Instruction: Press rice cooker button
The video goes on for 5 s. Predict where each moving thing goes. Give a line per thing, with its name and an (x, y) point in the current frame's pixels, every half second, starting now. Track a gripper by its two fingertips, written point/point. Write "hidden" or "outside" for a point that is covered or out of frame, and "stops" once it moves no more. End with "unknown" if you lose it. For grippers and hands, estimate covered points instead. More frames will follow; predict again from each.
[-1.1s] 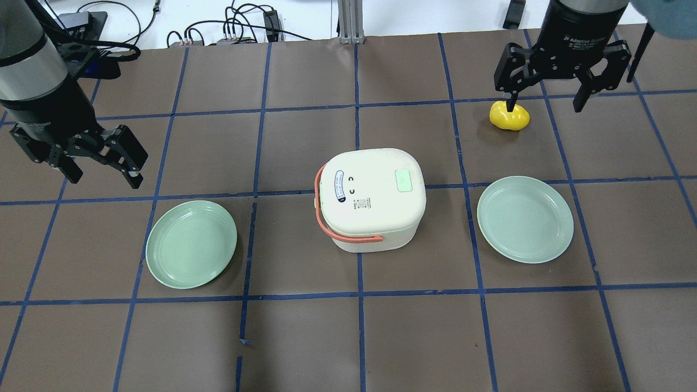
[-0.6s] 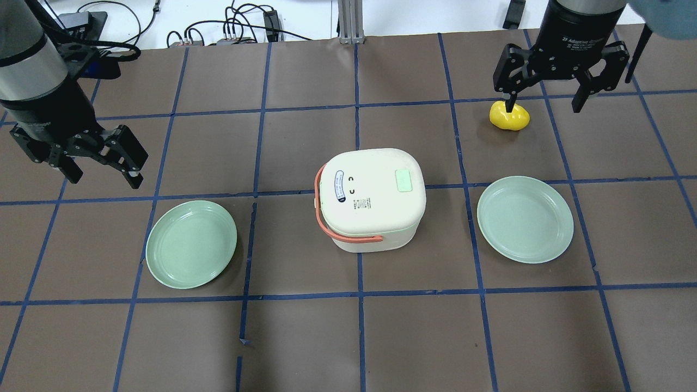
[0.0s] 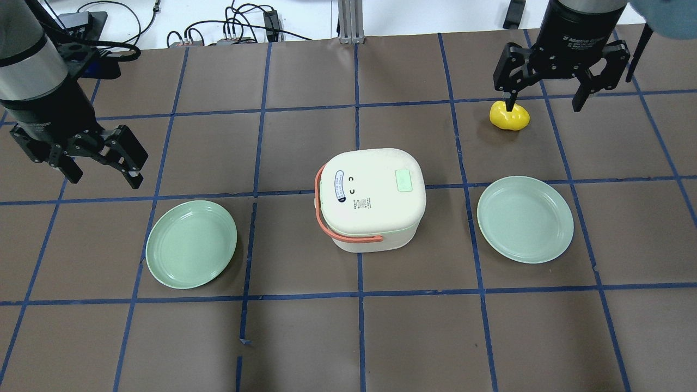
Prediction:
robot's right gripper: (511, 106)/(573, 106) (511, 107)/(573, 107) (510, 106)/(571, 106) (450, 114)/(509, 115) (394, 137)/(429, 138) (397, 161)/(403, 161) (397, 168)/(403, 168) (400, 171)/(404, 171) (403, 173)/(404, 173) (403, 177)/(404, 177) (404, 170)/(407, 171)

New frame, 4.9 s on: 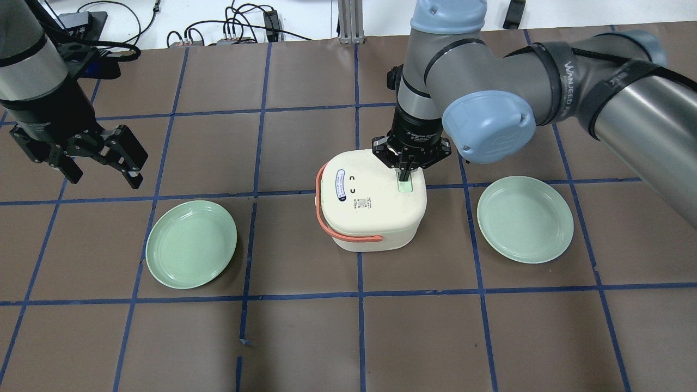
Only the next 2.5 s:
white rice cooker lid: (372, 192) (358, 181) (322, 167) stops
robot's right gripper: (403, 175)/(405, 175) (400, 139)/(417, 140) (413, 103)/(468, 104) (481, 93)/(542, 92) (509, 99)/(569, 98) (508, 98)/(568, 97)

